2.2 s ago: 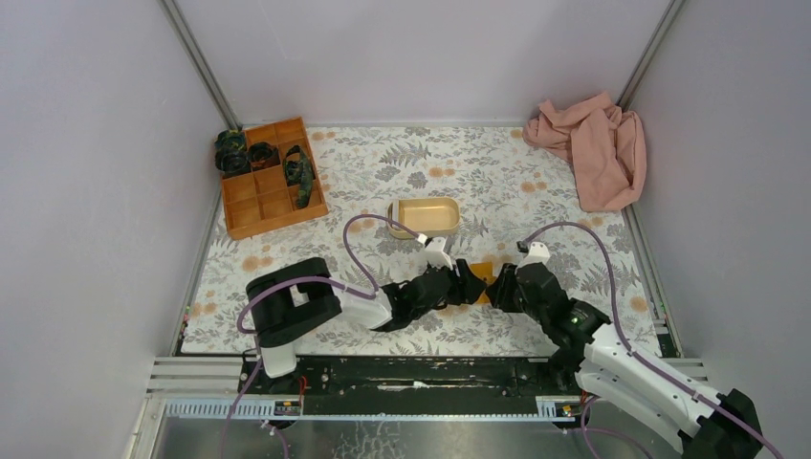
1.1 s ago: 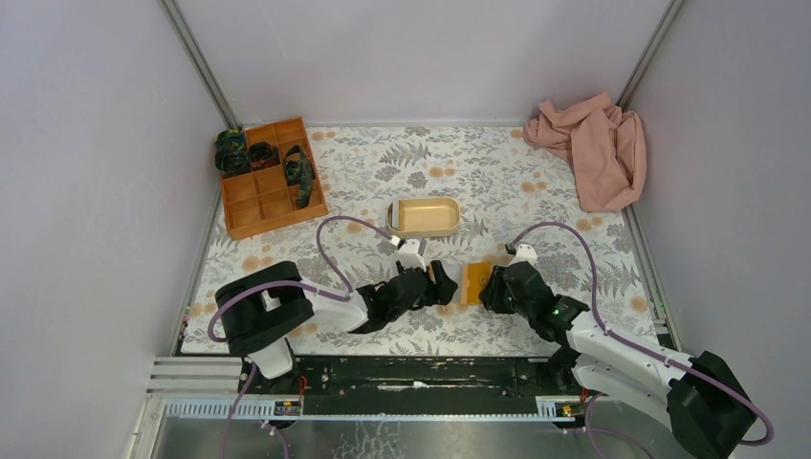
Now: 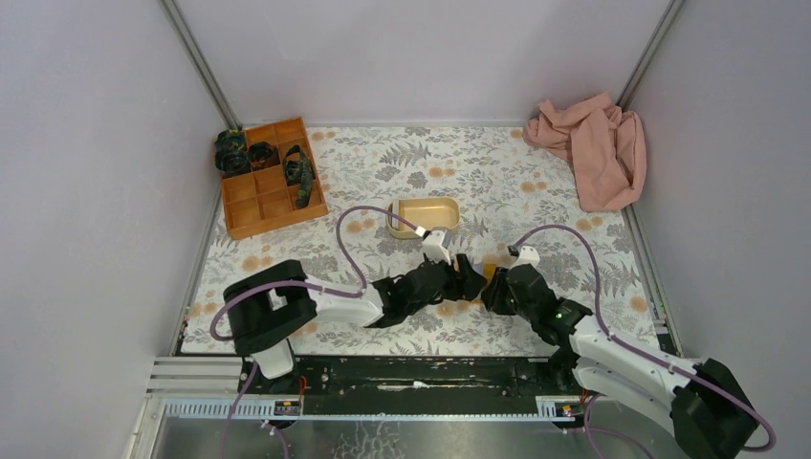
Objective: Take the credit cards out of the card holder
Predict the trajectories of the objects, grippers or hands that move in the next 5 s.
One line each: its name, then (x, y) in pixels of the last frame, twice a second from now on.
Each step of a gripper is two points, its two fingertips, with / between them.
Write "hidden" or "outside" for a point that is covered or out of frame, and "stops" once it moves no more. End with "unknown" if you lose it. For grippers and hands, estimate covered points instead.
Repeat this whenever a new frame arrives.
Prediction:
orange card holder: (479, 284) (474, 284) (470, 283) (466, 281) stops
robot's left gripper: (464, 278)/(486, 281) (464, 288)/(486, 292) (455, 280)/(476, 283) (439, 281)/(459, 283) (443, 291)/(460, 293) (442, 299)/(459, 301) (435, 296)/(452, 297) (444, 280)/(462, 282) (438, 282)/(453, 282) stops
robot's right gripper: (481, 294)/(490, 294) (491, 287)/(500, 287) (484, 279)/(491, 280) (468, 280)/(474, 280) (464, 285)/(474, 286) (452, 283)/(462, 284) (455, 282)/(455, 282) (471, 290)/(471, 290) (467, 290)/(469, 290) (460, 281)/(465, 282) (456, 278)/(461, 279)

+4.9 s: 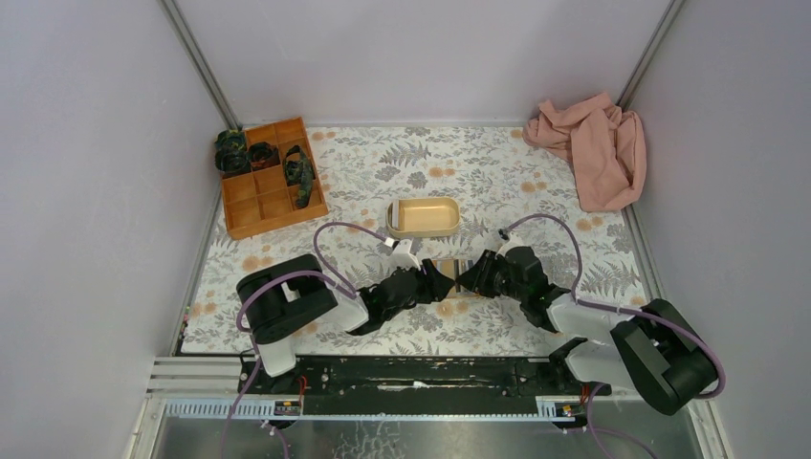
gold card with black stripe: (447, 278) (447, 278) (447, 278) (452, 277) (458, 273) (460, 265) (456, 268) (452, 270) (448, 258) (435, 222) (406, 200)
robot's left gripper: (440, 282)/(454, 282) (439, 282)/(453, 282) (438, 282)/(451, 282) (438, 283)/(452, 283) (435, 285)/(451, 285) (435, 279)/(450, 281) (444, 279)/(454, 283) (447, 280)/(448, 280) (446, 278)/(446, 278) (440, 235)/(440, 235) (400, 197)/(400, 197)
robot's right gripper: (456, 278)/(461, 279) (452, 283)/(456, 284) (448, 284)/(452, 284) (455, 280)/(457, 280) (465, 275)/(465, 275) (465, 272)/(465, 272) (459, 280)/(459, 280) (458, 280)/(458, 280) (457, 279)/(458, 278) (470, 276)/(479, 274) (487, 275)/(498, 275)

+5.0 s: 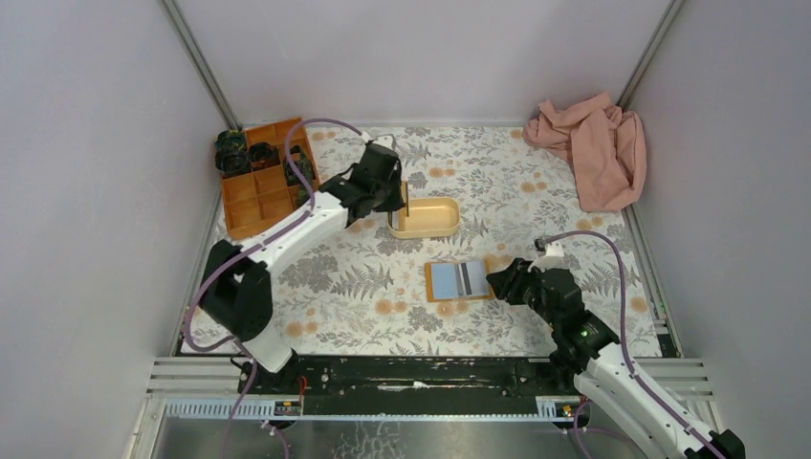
gold card with black stripe: (404, 199) (403, 214) stops

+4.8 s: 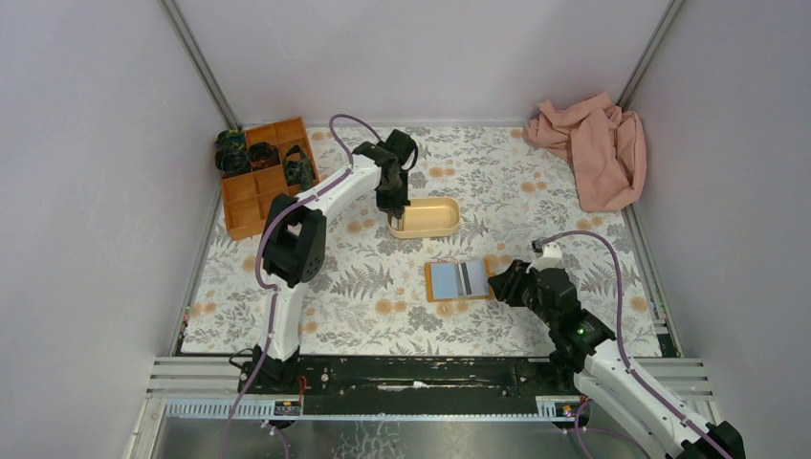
gold card with black stripe: (402, 216) (402, 216) (402, 216) (402, 217) (402, 217) (411, 217) (428, 217) (437, 217) stops
robot's left gripper: (396, 214)/(396, 214) (396, 214)/(396, 214) (392, 213)/(394, 213) (390, 211)/(393, 211) (395, 210)/(395, 210) (393, 210)/(395, 209) (392, 210)/(395, 209) (396, 224)/(400, 224) (435, 279)/(435, 279) (465, 269)/(465, 269) (453, 273)/(466, 273)

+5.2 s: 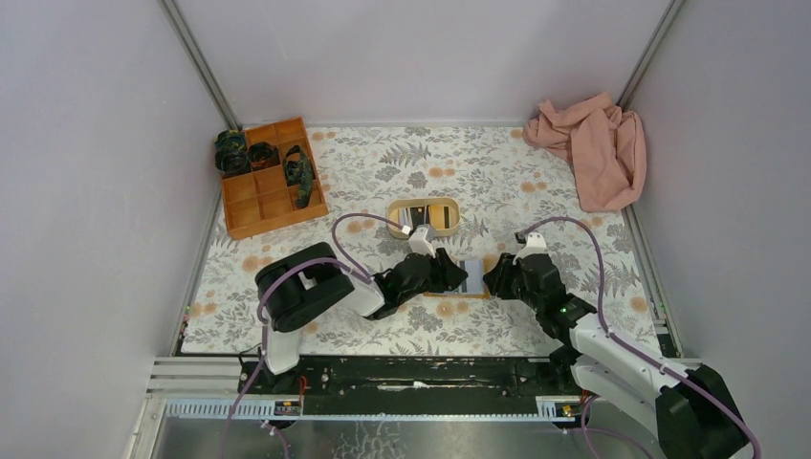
robot's left gripper: (454, 273)/(466, 272) (458, 274)/(468, 273) (460, 273)/(463, 272) (461, 272)/(465, 272) (469, 266)/(469, 266) (457, 275)/(459, 275) (440, 270)/(444, 270) (437, 277)/(437, 277) stops
robot's right gripper: (484, 275)/(493, 275) (477, 284)/(482, 284) (476, 284)/(480, 284) (475, 283)/(480, 283) (476, 283)/(482, 283) (475, 282)/(481, 281) (477, 279)/(484, 279) (472, 282)/(480, 281) (468, 286)/(477, 285) (466, 280)/(475, 278) (470, 284)/(480, 282)

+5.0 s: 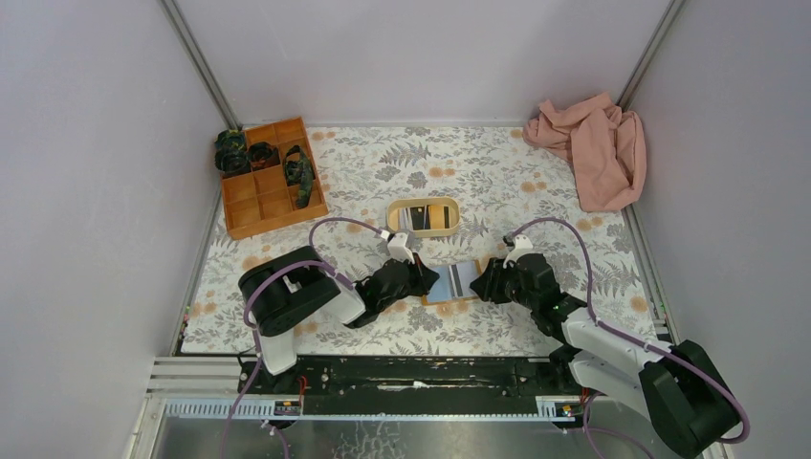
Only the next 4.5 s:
robot's right gripper: (471, 284)/(481, 282) (471, 285)/(482, 283) (472, 285)/(483, 283) (470, 285)/(481, 282) (471, 282)/(482, 279) (469, 286)/(481, 283) (468, 285)/(480, 282) (467, 289)/(479, 286) (461, 291)/(472, 287) (455, 281)/(456, 281)

